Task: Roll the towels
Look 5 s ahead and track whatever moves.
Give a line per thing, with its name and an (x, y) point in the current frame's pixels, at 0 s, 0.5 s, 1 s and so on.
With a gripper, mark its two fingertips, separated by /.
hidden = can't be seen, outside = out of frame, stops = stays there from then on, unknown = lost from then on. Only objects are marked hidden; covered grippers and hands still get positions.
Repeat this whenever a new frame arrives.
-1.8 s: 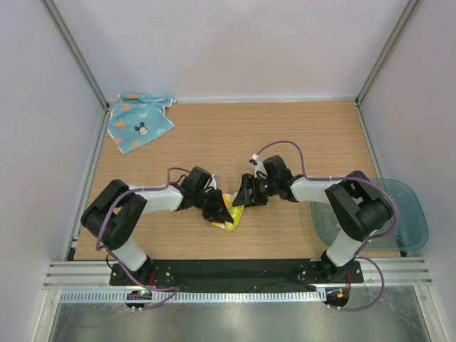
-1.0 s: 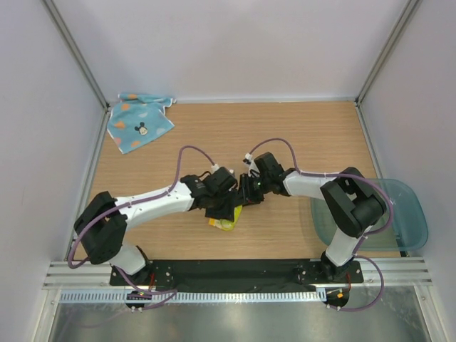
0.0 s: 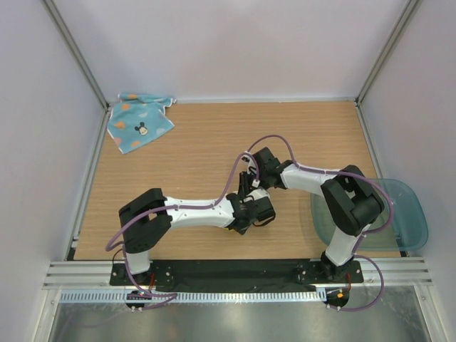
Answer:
yellow rolled towel: (227, 212) (225, 213) (220, 213) (218, 212) (218, 213) (219, 214) (233, 207) (238, 204) stops
robot's left gripper: (230, 218)/(238, 224) (231, 223)/(232, 224) (225, 222)/(227, 222) (223, 221)/(224, 220) (223, 221)/(224, 220) (223, 221)/(227, 219) (214, 219)/(225, 219) (230, 221)/(241, 227) (240, 215)/(253, 223) (239, 215)/(241, 216) (233, 213)/(234, 213)
robot's right gripper: (236, 204)/(240, 205) (235, 200)/(250, 202) (256, 181)/(271, 187) (247, 189)/(259, 195) (221, 204)/(231, 206) (219, 206)/(222, 207) (236, 199)/(240, 199) (245, 200)/(250, 201) (246, 202)/(250, 202) (244, 202)/(249, 202) (244, 197)/(257, 200)

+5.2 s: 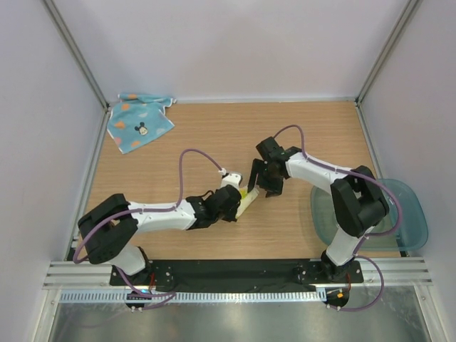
yellow rolled towel: (243, 201) (241, 200) (238, 199) (236, 199) (233, 196) (268, 185) (323, 194) (315, 208) (268, 195) (253, 190) (256, 195)
translucent teal plastic bin: (370, 214) (370, 214) (370, 214) (370, 214) (370, 214) (370, 214) (370, 214) (353, 214) (307, 207) (287, 202) (286, 201)
robot's left gripper: (235, 211)/(235, 211) (236, 210)/(236, 210) (236, 209)/(236, 209) (235, 209)/(235, 209) (224, 211)/(229, 211) (211, 209)/(218, 209) (205, 206)/(212, 206) (199, 207)/(205, 207) (194, 205)/(201, 205) (194, 205)/(200, 205) (205, 201)/(210, 201)
robot's right gripper: (250, 190)/(267, 195) (257, 172)/(272, 179) (244, 195)/(252, 201) (237, 197)/(243, 200) (231, 197)/(235, 199) (266, 171)/(272, 172) (335, 192)/(342, 194) (314, 205)/(321, 206) (253, 178)/(258, 180) (253, 198)/(257, 200) (257, 186)/(261, 188)

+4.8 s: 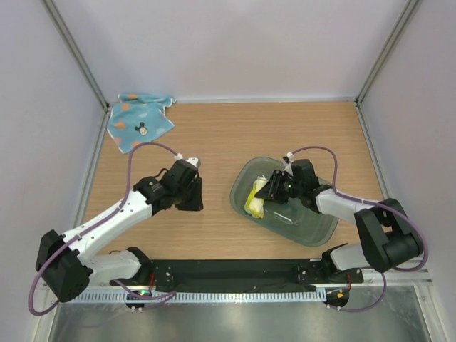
yellow rolled towel: (256, 197) (256, 191) (254, 191) (259, 190) (260, 193) (254, 196) (252, 196) (252, 196) (256, 197) (264, 200) (268, 202)
translucent teal plastic bin: (286, 201) (286, 201) (287, 200) (290, 199) (291, 199) (291, 199) (291, 199) (291, 199) (293, 196) (298, 196) (304, 197)
robot's left gripper: (197, 206)/(203, 206) (221, 190)/(226, 190) (234, 188)/(237, 188) (237, 190)/(239, 189) (237, 191)/(239, 190) (239, 192)/(241, 192) (240, 193)/(241, 193) (240, 193)/(241, 193) (243, 196)/(244, 196) (246, 200)/(247, 200) (255, 206)/(255, 206)
robot's right gripper: (256, 195)/(260, 197) (257, 188)/(260, 191) (255, 190)/(258, 192) (262, 186)/(273, 191) (269, 191)/(277, 194) (256, 200)/(260, 201) (249, 198)/(253, 198) (249, 200)/(253, 199) (252, 199)/(263, 197) (261, 192)/(276, 189) (272, 191)/(283, 190)

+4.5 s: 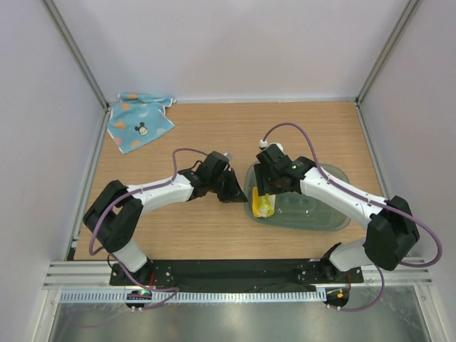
yellow rolled towel: (264, 199) (268, 202) (272, 204) (276, 207) (279, 200) (283, 197) (290, 195) (283, 194) (281, 194) (285, 195) (291, 196)
translucent teal plastic bin: (298, 196) (303, 197) (309, 198) (314, 199) (316, 192) (319, 188) (325, 187) (318, 193) (316, 194) (321, 195) (327, 195)
robot's left gripper: (246, 200)/(247, 200) (254, 206)/(254, 206) (259, 205)/(259, 205) (262, 205)/(262, 205) (266, 206)/(267, 206) (272, 206)/(272, 206) (278, 203)/(278, 203) (253, 198)/(258, 196) (212, 179)/(217, 176) (152, 154)/(156, 151) (126, 149)/(132, 145)
robot's right gripper: (261, 192)/(275, 190) (270, 190)/(283, 189) (285, 210)/(286, 210) (278, 213)/(278, 213) (282, 203)/(282, 203) (285, 200)/(293, 200) (295, 194)/(306, 195) (294, 182)/(306, 183) (277, 183)/(289, 183) (242, 192)/(252, 191) (254, 197)/(263, 196)

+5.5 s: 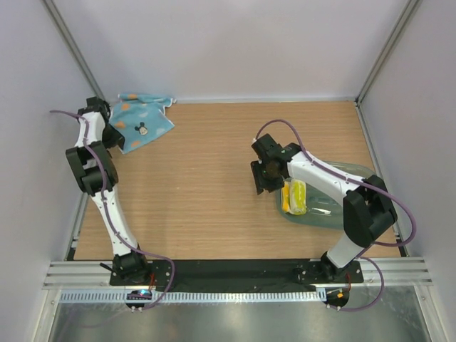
yellow rolled towel: (294, 197) (300, 198) (306, 202) stops
blue and orange polka-dot towel: (140, 121) (141, 121) (148, 121) (186, 145) (195, 151) (195, 151) (195, 150) (197, 150) (201, 161) (206, 172) (207, 180)
translucent teal plastic bin: (330, 194) (334, 194) (341, 193) stops
robot's left gripper: (113, 157)/(122, 149) (123, 153)/(126, 150) (141, 148)/(141, 148) (220, 173)/(226, 170) (166, 143)/(181, 131) (138, 146)/(149, 135) (140, 142)/(147, 136) (145, 143)/(145, 143) (140, 173)/(140, 173) (143, 191)/(143, 191) (142, 195)/(142, 195)
robot's right gripper: (258, 193)/(269, 191) (264, 197)/(275, 195) (276, 204)/(287, 202) (275, 188)/(287, 186) (246, 183)/(260, 183) (235, 186)/(248, 186) (238, 185)/(247, 185) (242, 185)/(243, 185) (262, 187)/(263, 188) (271, 194)/(271, 194) (273, 196)/(274, 196)

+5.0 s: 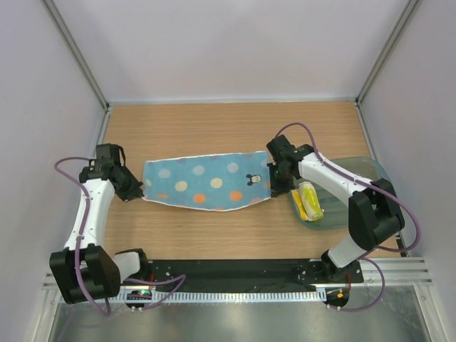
robot's left gripper: (142, 195)/(142, 195) (143, 195)/(143, 195) (139, 195)/(139, 195) (139, 185)/(139, 185) (140, 175)/(140, 175) (141, 165)/(141, 165) (130, 164)/(139, 159) (147, 188)/(149, 187) (149, 195)/(150, 194) (143, 196)/(143, 195) (139, 195)/(139, 195)
robot's right gripper: (273, 196)/(274, 196) (277, 196)/(277, 196) (274, 185)/(274, 185) (270, 172)/(270, 172) (270, 168)/(271, 168) (267, 165)/(270, 165) (264, 153)/(281, 153) (214, 183)/(214, 183) (218, 192)/(218, 192) (233, 187)/(233, 187) (258, 180)/(258, 180)

